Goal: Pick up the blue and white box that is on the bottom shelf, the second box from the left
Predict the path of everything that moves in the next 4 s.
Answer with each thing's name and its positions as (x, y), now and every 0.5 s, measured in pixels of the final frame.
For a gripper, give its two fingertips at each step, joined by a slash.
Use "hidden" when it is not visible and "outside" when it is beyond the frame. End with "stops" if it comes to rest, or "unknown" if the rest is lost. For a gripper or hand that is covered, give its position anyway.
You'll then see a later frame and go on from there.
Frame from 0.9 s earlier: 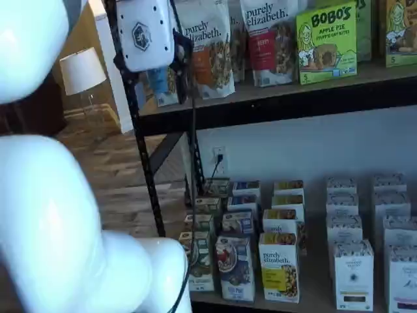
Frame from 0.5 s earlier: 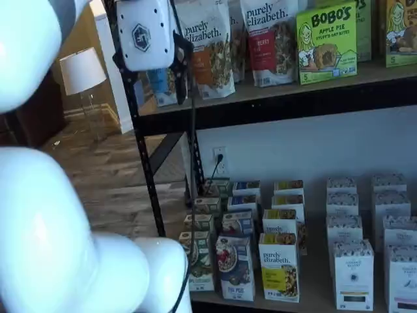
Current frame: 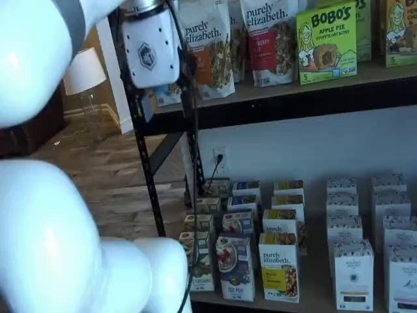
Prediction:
gripper: (150, 115)/(186, 111) (158, 139)/(193, 137) (163, 163)/(196, 162) (173, 192)/(205, 192) (181, 224)/(210, 226) (186, 246)/(214, 247) (187, 255)/(214, 256) (193, 257)/(219, 256) (197, 251)/(222, 251)

